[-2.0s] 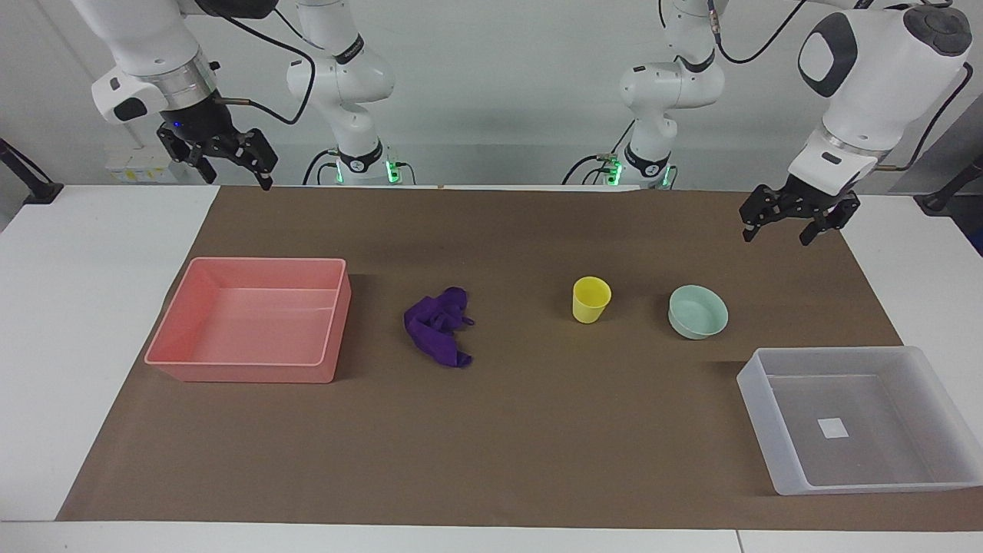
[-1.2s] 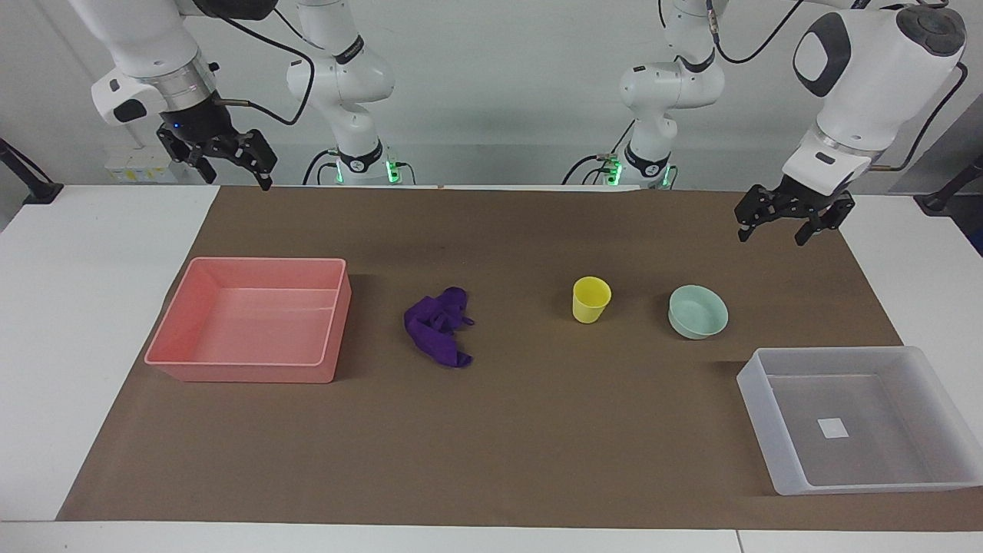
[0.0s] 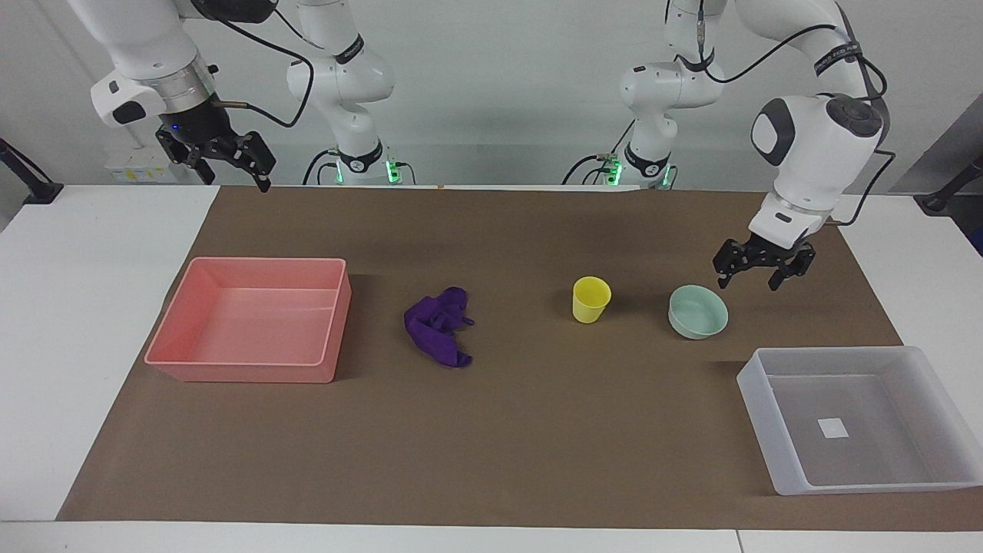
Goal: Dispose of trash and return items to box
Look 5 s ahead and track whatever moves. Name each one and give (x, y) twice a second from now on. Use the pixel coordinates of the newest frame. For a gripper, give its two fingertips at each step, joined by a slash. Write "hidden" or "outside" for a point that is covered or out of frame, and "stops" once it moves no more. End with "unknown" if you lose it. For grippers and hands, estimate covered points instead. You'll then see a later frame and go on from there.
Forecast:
purple cloth: (438, 326) (438, 326) (438, 326) (438, 326) (438, 326) (438, 326) (438, 326) (438, 329) (444, 329) (443, 317) (407, 274)
mint green bowl: (697, 312) (697, 312) (697, 312) (699, 311) (712, 309) (750, 324) (801, 360) (832, 398) (850, 413) (840, 421) (835, 424)
robot's left gripper: (718, 299)/(763, 300) (708, 313)/(750, 314) (699, 322)/(737, 322) (711, 325)/(722, 325) (737, 312)/(739, 312) (778, 325)/(779, 325) (831, 360)/(832, 360) (867, 402)/(868, 402) (876, 410)/(878, 410) (865, 419)/(866, 419) (856, 420)/(871, 417)
robot's right gripper: (208, 183)/(261, 191) (206, 185)/(259, 193) (212, 191)/(265, 198) (280, 245)/(333, 247) (340, 309)/(387, 308) (400, 330)/(444, 327) (412, 333)/(454, 329) (413, 329)/(450, 326) (429, 330)/(437, 330) (429, 307)/(435, 307) (395, 256)/(401, 256)

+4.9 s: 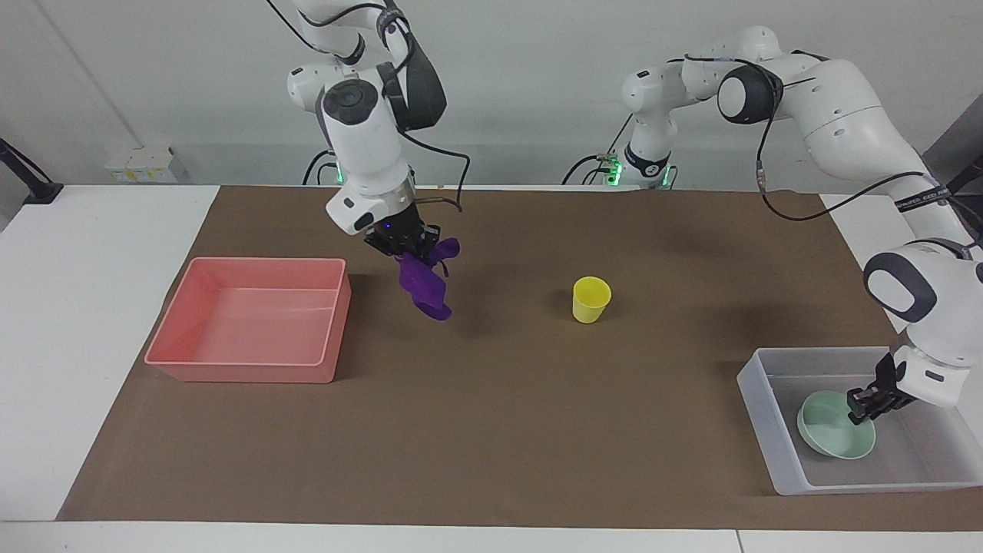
purple cloth: (427, 278) (344, 260) (254, 304) (267, 317) (275, 324) (281, 324) stops
yellow cup: (591, 300) (591, 300) (591, 300) (591, 300) (591, 300) (591, 300) (591, 300) (603, 307) (631, 317) (703, 336) (806, 364)
robot's left gripper: (860, 420)/(867, 419) (858, 414)/(900, 406) (824, 370)/(875, 367) (724, 322)/(773, 323) (639, 315)/(685, 321) (606, 301)/(650, 309) (597, 305)/(616, 307) (609, 308)/(611, 308) (671, 322)/(673, 322) (779, 346)/(780, 346) (848, 363)/(849, 363)
robot's right gripper: (411, 266)/(417, 266) (329, 244)/(336, 244) (240, 287)/(246, 287) (256, 312)/(262, 311) (263, 321)/(270, 321) (241, 320)/(281, 319) (241, 290)/(288, 290) (218, 239)/(270, 241) (202, 193)/(257, 195) stops

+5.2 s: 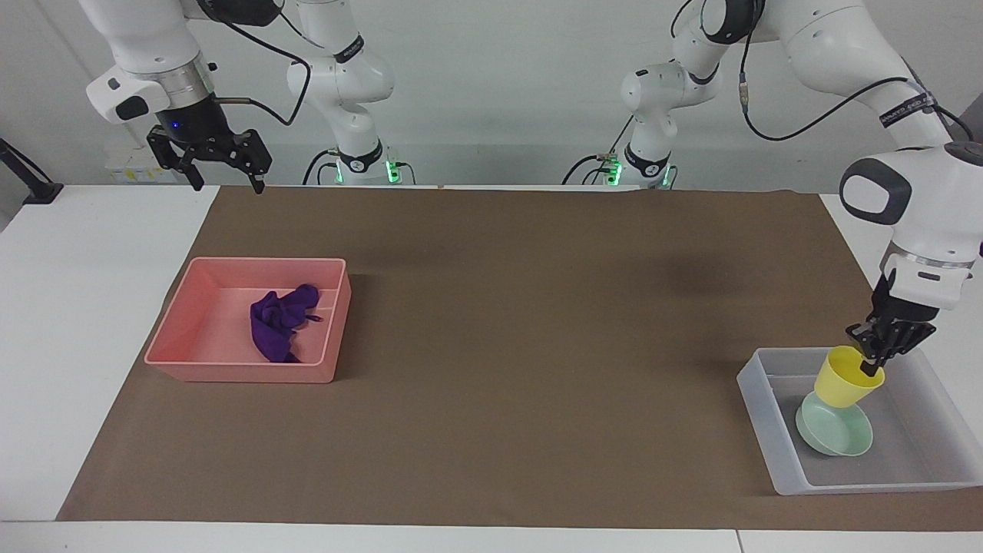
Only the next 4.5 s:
yellow cup: (846, 376) (859, 399) (849, 402) (836, 408) stops
robot's left gripper: (876, 373)/(877, 373) (885, 396)/(886, 396) (864, 399)/(866, 399) (842, 399)/(874, 396) (814, 373)/(870, 380) (747, 313)/(803, 324) (697, 261)/(749, 271) (721, 235)/(778, 245) (732, 224)/(787, 233) (740, 223)/(794, 228)

